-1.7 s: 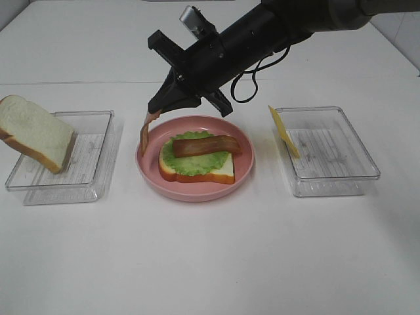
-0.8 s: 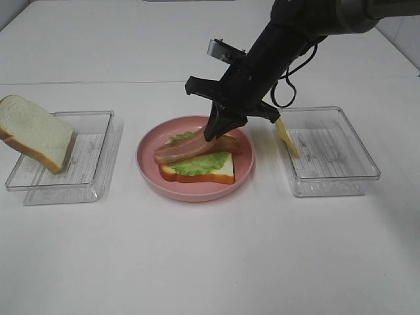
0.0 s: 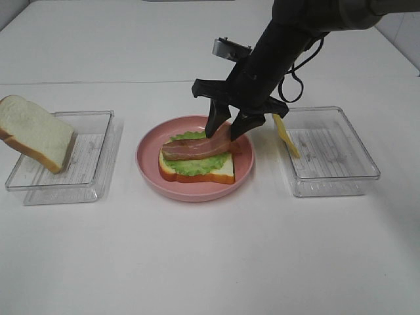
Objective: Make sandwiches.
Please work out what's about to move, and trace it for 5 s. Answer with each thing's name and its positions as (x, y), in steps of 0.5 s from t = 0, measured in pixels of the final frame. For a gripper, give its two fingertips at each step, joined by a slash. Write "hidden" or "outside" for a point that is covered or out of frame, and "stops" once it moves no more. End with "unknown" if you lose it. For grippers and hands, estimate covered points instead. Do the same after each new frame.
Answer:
yellow cheese slice: (283, 132) (283, 132) (283, 132) (283, 132) (283, 132) (283, 132) (283, 132) (283, 132) (278, 94) (247, 91) (213, 94)
right gripper: (208, 137)/(232, 140) (196, 111)/(244, 120) (228, 99)/(278, 97) (246, 101)/(291, 95) (253, 111)/(290, 107) (260, 121)/(288, 119) (266, 122)/(284, 120) (272, 119)/(279, 118) (274, 78)/(279, 78) (248, 73)/(252, 75) (214, 75)/(218, 79)

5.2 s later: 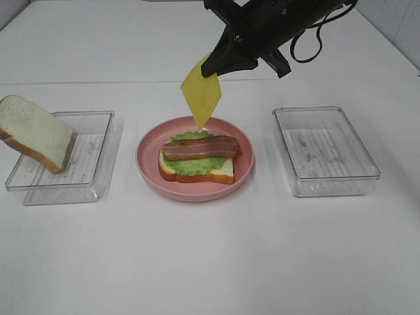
yellow cheese slice: (201, 91) (168, 94) (173, 112) (181, 130) (187, 145) (190, 147) (194, 150) stops
right gripper: (202, 73)/(205, 77) (173, 75)/(175, 80) (179, 96)/(182, 100) (189, 117)/(191, 121) (196, 133)/(198, 137) (196, 135)/(204, 139) (197, 129)/(222, 134) (213, 104)/(254, 111) (262, 90)/(317, 92) (343, 100)/(404, 104) (403, 127)/(419, 133)

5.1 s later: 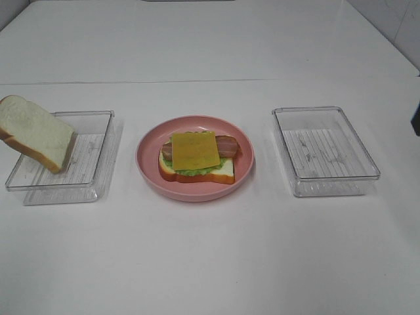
left gripper: outside outside outside outside outside outside outside outside outside (24, 114)/(0, 131) (34, 116)/(12, 129)

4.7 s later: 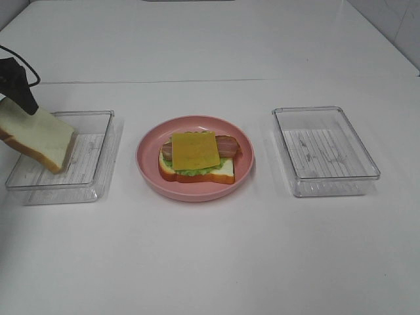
white bread slice: (35, 134) (35, 134) (31, 109) (26, 83) (46, 52) (152, 65) (203, 101) (208, 125) (203, 136) (199, 141) (198, 143)
left gripper: (33, 114)/(0, 133) (34, 117)/(18, 128) (25, 93)/(13, 103) (16, 67)/(5, 77) (32, 34)/(23, 45) (139, 47)/(129, 57) (192, 86)/(183, 95) (199, 111)/(189, 119) (194, 123)/(183, 131) (191, 130)/(169, 141) (193, 124)/(158, 142)

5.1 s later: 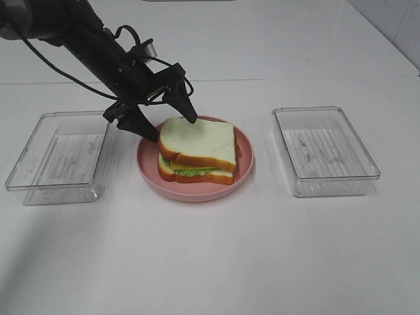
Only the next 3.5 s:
left gripper: (194, 122)/(156, 141) (141, 93)/(88, 96) (48, 73)/(0, 76) outside outside outside outside outside

